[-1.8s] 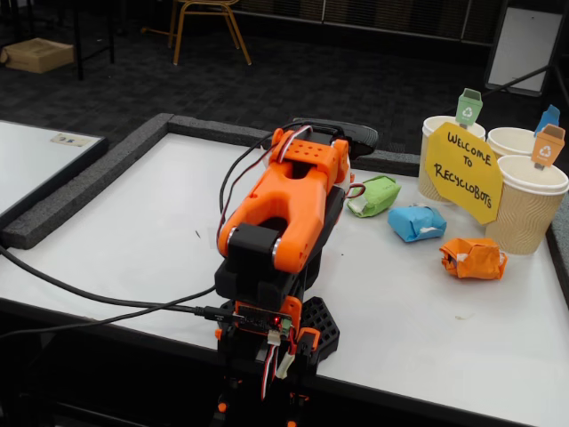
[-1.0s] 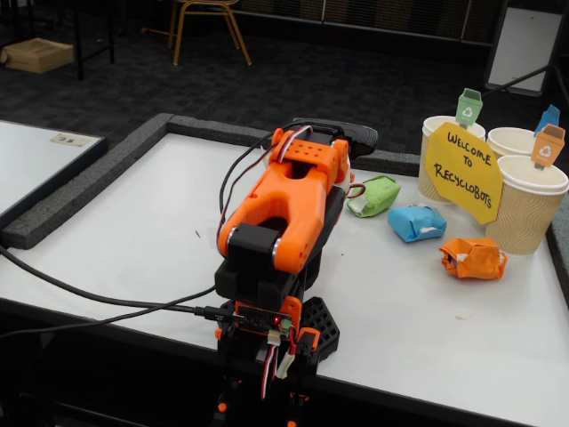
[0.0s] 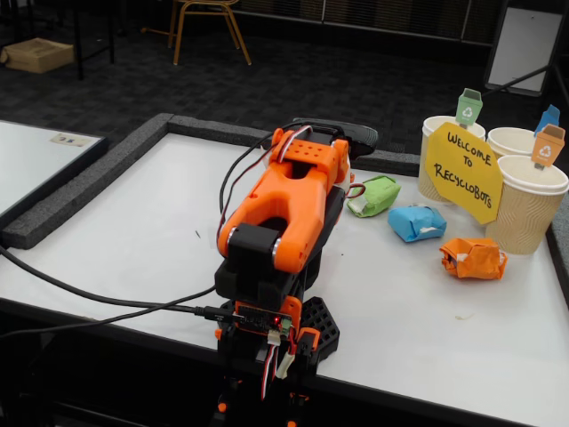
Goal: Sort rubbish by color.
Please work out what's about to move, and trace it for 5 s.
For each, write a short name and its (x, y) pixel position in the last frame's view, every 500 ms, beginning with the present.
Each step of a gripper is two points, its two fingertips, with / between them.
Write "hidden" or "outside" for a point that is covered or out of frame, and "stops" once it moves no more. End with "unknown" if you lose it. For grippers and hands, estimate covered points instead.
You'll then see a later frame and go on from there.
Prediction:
gripper: (323, 241)/(323, 240) (323, 241)/(323, 240) (323, 241)/(323, 240) (323, 241)/(323, 240) (323, 241)/(323, 240) (323, 241)/(323, 240) (323, 241)/(323, 240) (323, 240)/(323, 240) (321, 240)/(321, 240) (324, 231)/(327, 225) (361, 169)/(365, 159)

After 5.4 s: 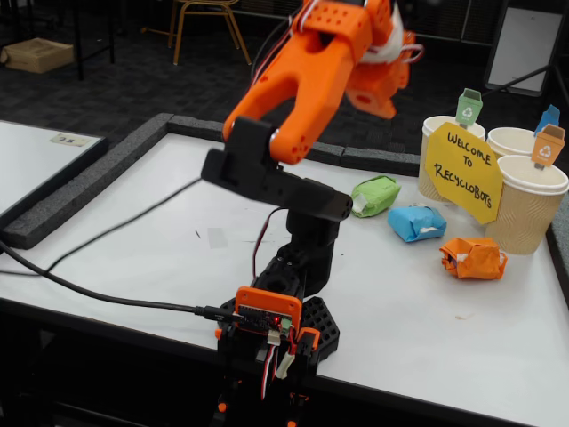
orange crumpled paper: (473, 259) (473, 259) (473, 259) (473, 259) (474, 261) (474, 265) (457, 232) (476, 154) (527, 94) (556, 94) (558, 114)
gripper: (395, 118)/(401, 105) (438, 157)/(441, 146) (487, 193)/(483, 186) (492, 236)/(486, 230) (488, 265)/(477, 250) (472, 276)/(469, 273) (459, 242)/(456, 239) (473, 160)/(471, 157) (543, 77)/(539, 75) outside/(566, 107) (567, 117)/(559, 113)

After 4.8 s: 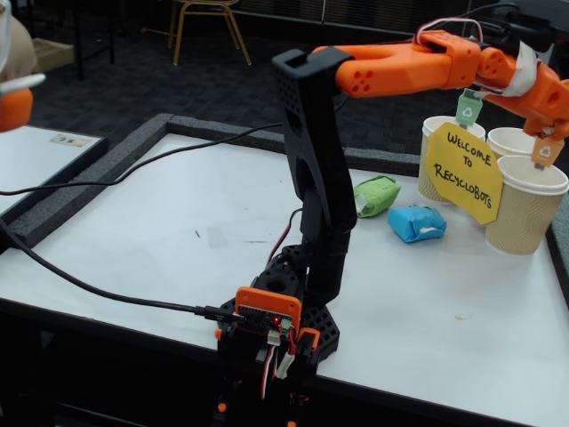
gripper: outside/(565, 115) outside/(552, 105) (537, 154)/(537, 154) (492, 122)/(492, 122) (438, 85)/(438, 85) (421, 76)/(421, 76) (401, 96)/(401, 96) (447, 134)/(447, 133) (424, 183)/(424, 183) (427, 197)/(427, 197) (418, 217)/(418, 217)

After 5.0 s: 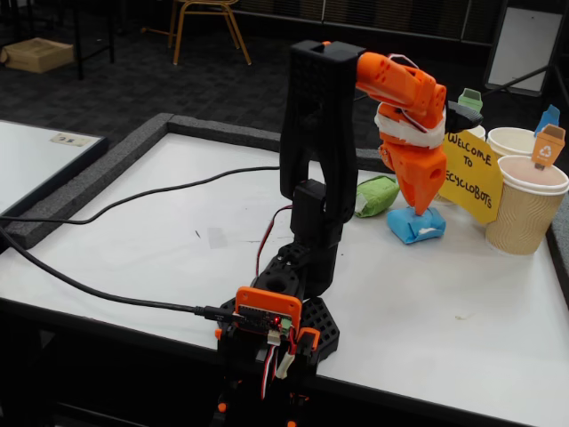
blue crumpled paper: (416, 225) (415, 224) (412, 230) (409, 235) (406, 240) (411, 236) (414, 236) (419, 234) (443, 242) (449, 243) (448, 242)
gripper: (418, 217)/(418, 217) (416, 219)/(405, 208) (418, 220)/(410, 212) (409, 226)/(403, 221) (413, 236)/(408, 230) (420, 214)/(416, 208) (403, 245)/(398, 236) (414, 243)/(408, 230) (416, 253)/(413, 246) (435, 224)/(435, 224) (469, 211)/(469, 211)

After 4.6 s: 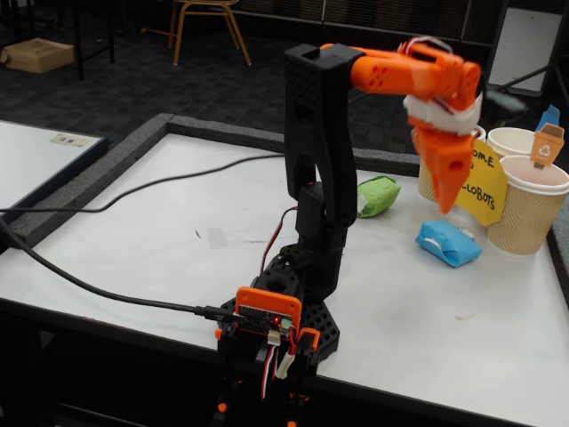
blue crumpled paper: (449, 243) (448, 242) (447, 240) (445, 239) (435, 233) (435, 233) (435, 233) (435, 233) (435, 230) (439, 216) (455, 162)
gripper: (444, 213)/(444, 213) (474, 218)/(474, 218) (479, 227)/(480, 226) (457, 247)/(458, 246) (447, 260)/(466, 244) (451, 248)/(469, 233) (448, 204)/(463, 186) (439, 221)/(453, 205) (437, 239)/(450, 225) (433, 237)/(436, 234) (465, 159)/(467, 155)

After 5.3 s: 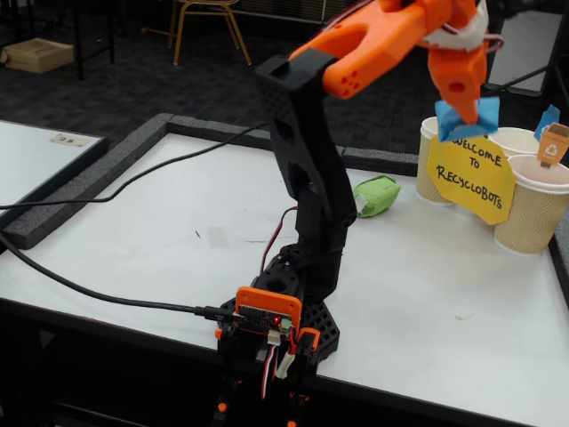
blue crumpled paper: (468, 119) (473, 99) (518, 52) (533, 77) (541, 165) stops
gripper: (474, 122)/(475, 118) (488, 93)/(484, 89) (531, 50)/(527, 46) (545, 72)/(541, 69) (547, 71)/(528, 58) (535, 94)/(519, 81) (491, 88)/(482, 77) (429, 74)/(429, 74) (373, 93)/(373, 93) (372, 133)/(372, 133) (383, 172)/(383, 172)

